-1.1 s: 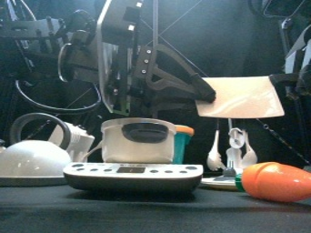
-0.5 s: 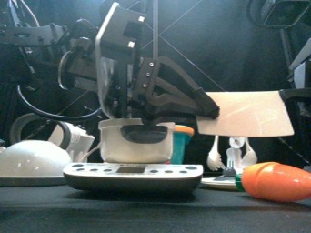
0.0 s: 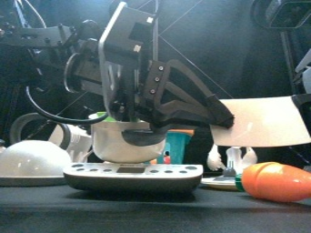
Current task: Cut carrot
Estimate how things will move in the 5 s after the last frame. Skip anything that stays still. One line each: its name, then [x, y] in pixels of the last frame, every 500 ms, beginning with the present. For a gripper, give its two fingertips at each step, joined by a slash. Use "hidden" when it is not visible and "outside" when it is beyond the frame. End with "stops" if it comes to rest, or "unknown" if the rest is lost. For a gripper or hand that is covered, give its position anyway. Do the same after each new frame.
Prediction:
toy cleaver with black handle: [262, 121] [262, 95] [265, 108] [267, 120] [268, 130] [266, 133] [267, 139] [269, 147] [270, 153] [271, 159] [271, 166]
toy carrot tip half: [286, 183] [286, 183] [286, 183] [286, 183] [286, 183] [286, 183] [286, 183] [287, 184] [289, 184] [293, 184] [304, 183]
left gripper: [233, 123]/[230, 124] [238, 93]/[235, 95] [242, 108]/[238, 110] [245, 123]/[242, 125] [247, 135]/[243, 137] [241, 139]/[237, 140] [242, 145]/[238, 147] [244, 153]/[240, 154] [247, 161]/[243, 162] [249, 169]/[245, 170] [248, 177]/[243, 178]

